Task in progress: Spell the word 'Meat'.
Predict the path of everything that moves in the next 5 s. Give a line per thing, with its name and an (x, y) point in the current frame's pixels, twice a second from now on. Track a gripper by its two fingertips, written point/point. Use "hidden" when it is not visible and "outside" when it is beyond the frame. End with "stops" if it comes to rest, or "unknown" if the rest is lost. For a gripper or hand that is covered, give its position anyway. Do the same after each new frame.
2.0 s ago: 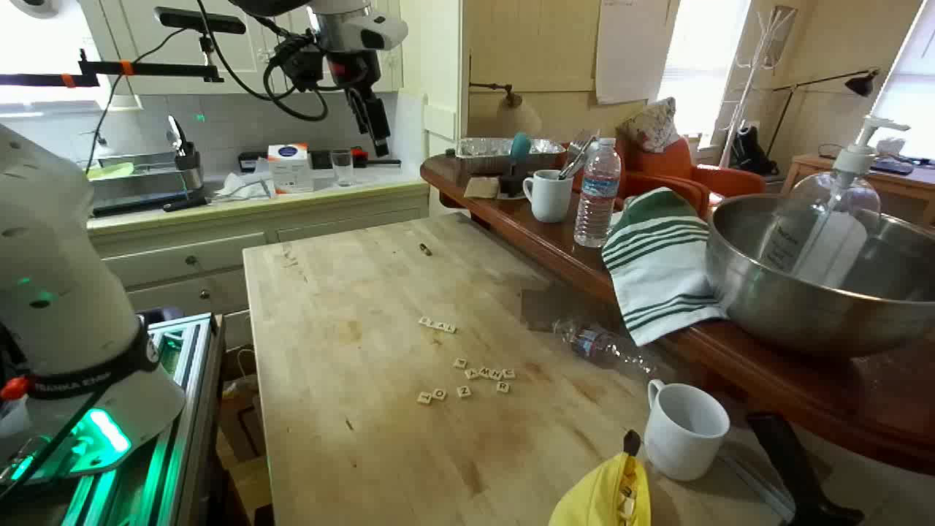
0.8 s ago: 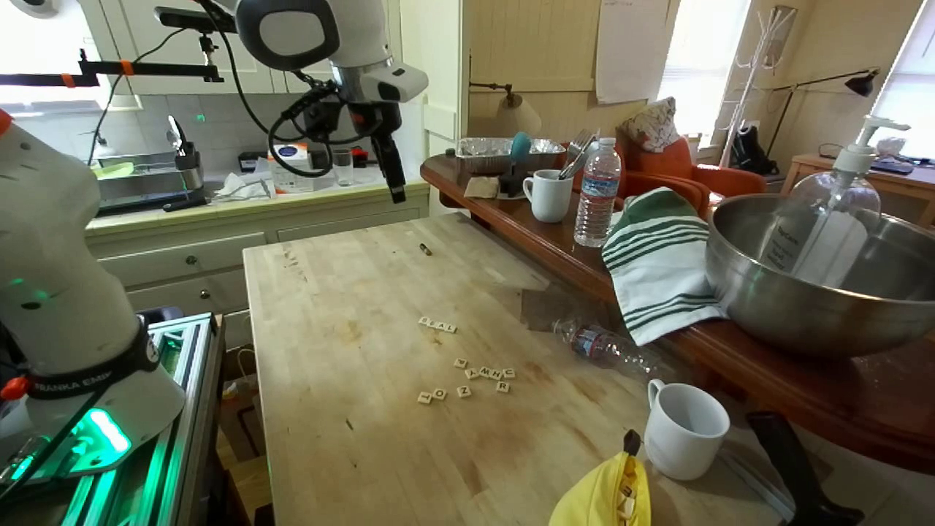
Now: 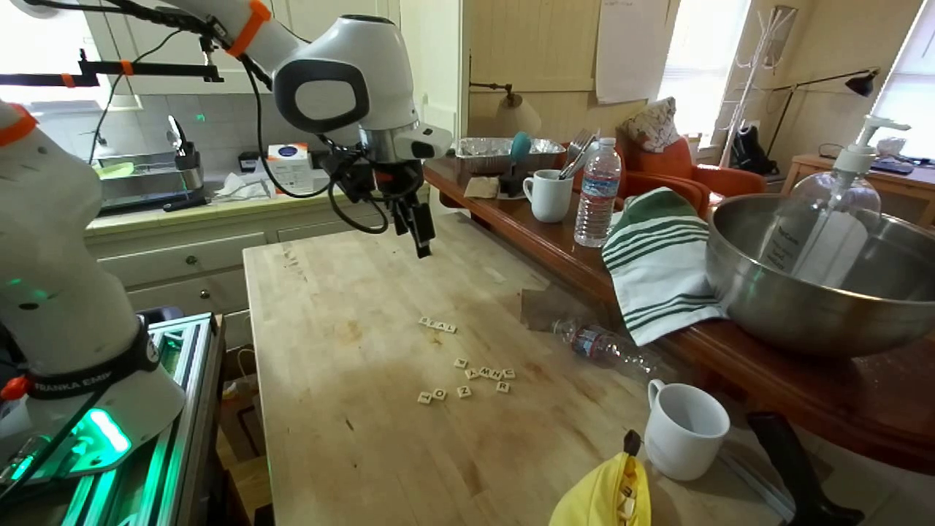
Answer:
cream letter tile: (450, 329) (450, 329) (450, 329) (450, 329) (450, 329) (450, 329) (450, 329) (452, 333) (456, 342) (460, 351) hidden
gripper: (424, 256)/(403, 235) (425, 254)/(403, 234) (426, 266)/(391, 251) (442, 277)/(418, 271) (443, 295)/(441, 295) (443, 311)/(443, 311) (448, 324)/(447, 324) (454, 328)/(454, 328) (457, 331)/(457, 331) (463, 346)/(463, 345) (468, 361)/(467, 361)

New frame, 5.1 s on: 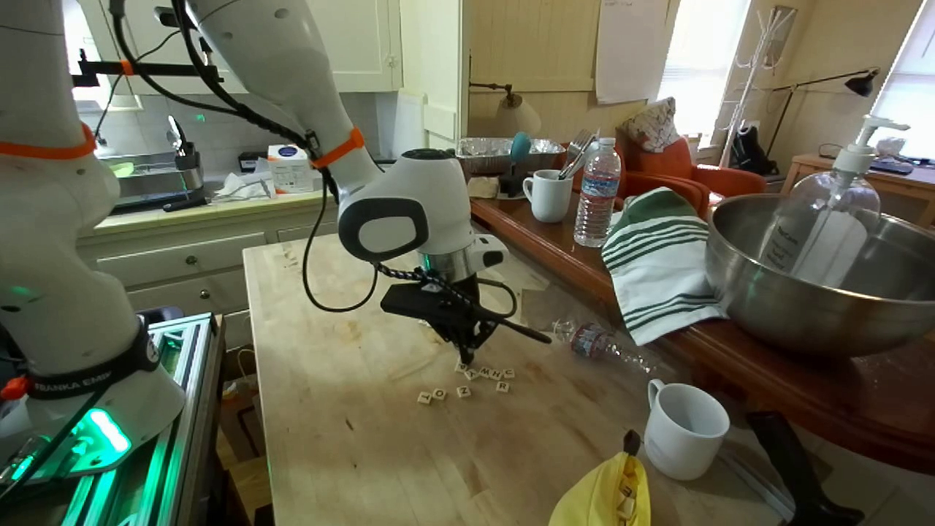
cream letter tile: (425, 397) (425, 397) (425, 397) (425, 397) (425, 397) hidden hidden hidden hidden (428, 368) (428, 368)
gripper: (469, 361)/(468, 361) (468, 347)/(467, 347) (451, 353)/(451, 353) (429, 371)/(429, 371) (419, 387)/(418, 387) (424, 397)/(423, 397) (423, 403)/(423, 402) (424, 390)/(424, 389) (427, 373)/(427, 373) (442, 359)/(442, 359) (444, 349)/(444, 349)

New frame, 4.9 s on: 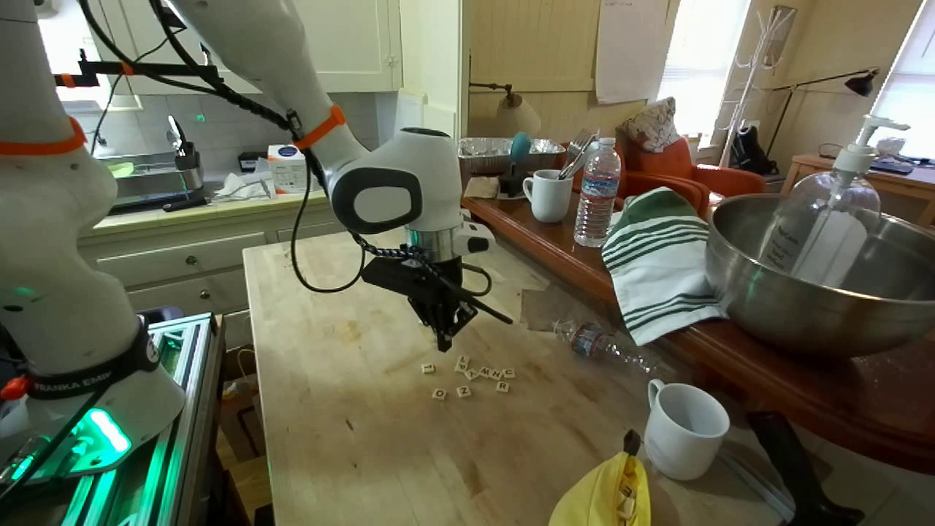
gripper: (446, 349)/(446, 349) (426, 352)/(426, 352) (424, 361)/(424, 361) (426, 366)/(426, 365) (427, 371)/(427, 371) (430, 368)/(429, 368) (438, 360)/(437, 360) (445, 353)/(445, 353) (451, 344)/(451, 344) (452, 337)/(451, 337) (452, 336)/(451, 336)

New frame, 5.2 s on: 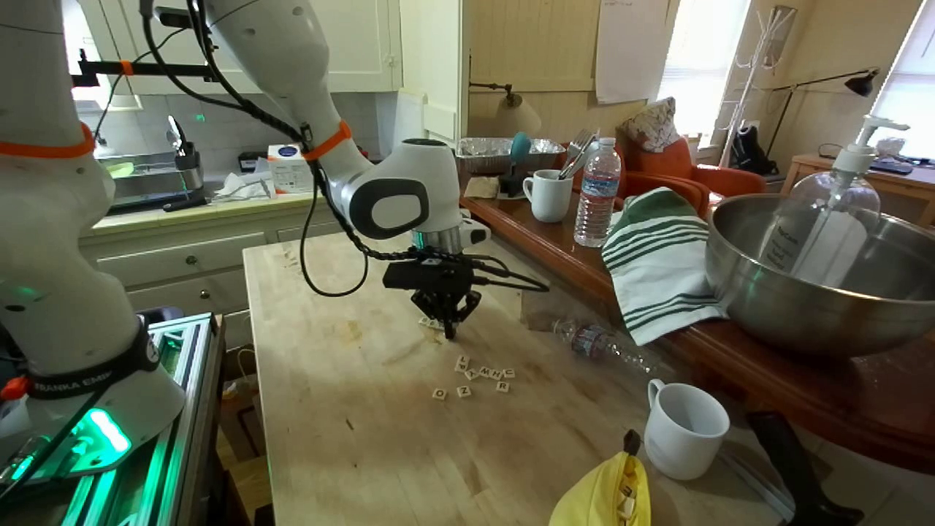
gripper: (452, 336)/(451, 336) (453, 333)/(452, 333) (452, 331)/(452, 331) (451, 329)/(451, 329) (450, 327)/(450, 327) (450, 326)/(450, 326) (450, 326)/(450, 326) (450, 326)/(449, 326) (446, 321)/(446, 321) (443, 317)/(443, 317) (440, 311)/(439, 311)

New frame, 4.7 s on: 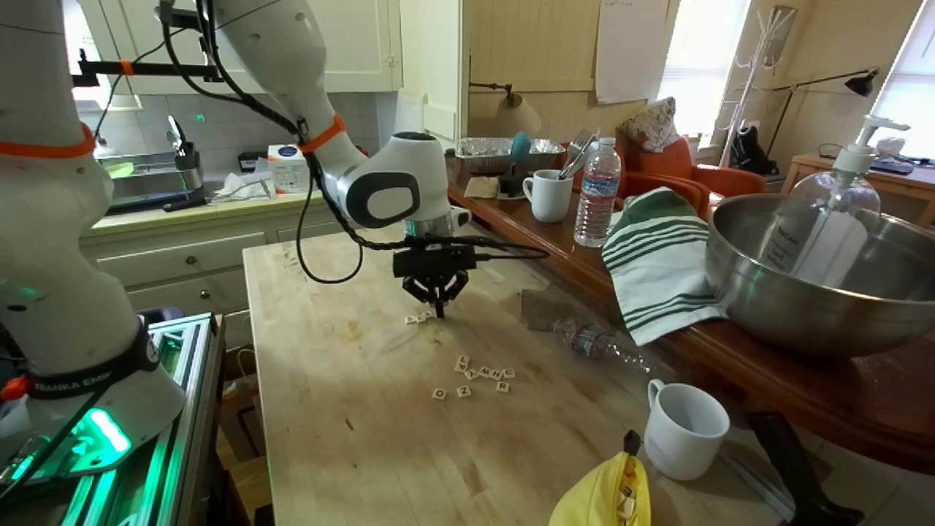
gripper: (441, 315)/(441, 315) (436, 307)/(436, 307) (426, 314)/(425, 314) (418, 319)/(417, 319) (417, 320)/(417, 320) (417, 320)/(417, 320) (419, 314)/(418, 314) (424, 314)/(424, 314) (422, 318)/(422, 318) stops

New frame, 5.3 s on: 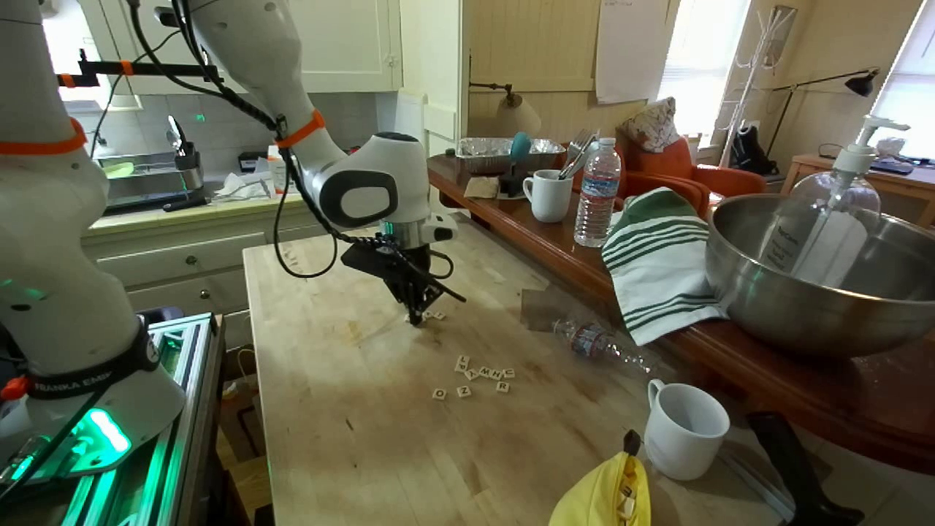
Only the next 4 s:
gripper: (417, 322)/(417, 322) (415, 320)/(415, 320) (415, 315)/(415, 315) (418, 300)/(418, 300) (424, 302)/(424, 302) (437, 310)/(437, 310) stops

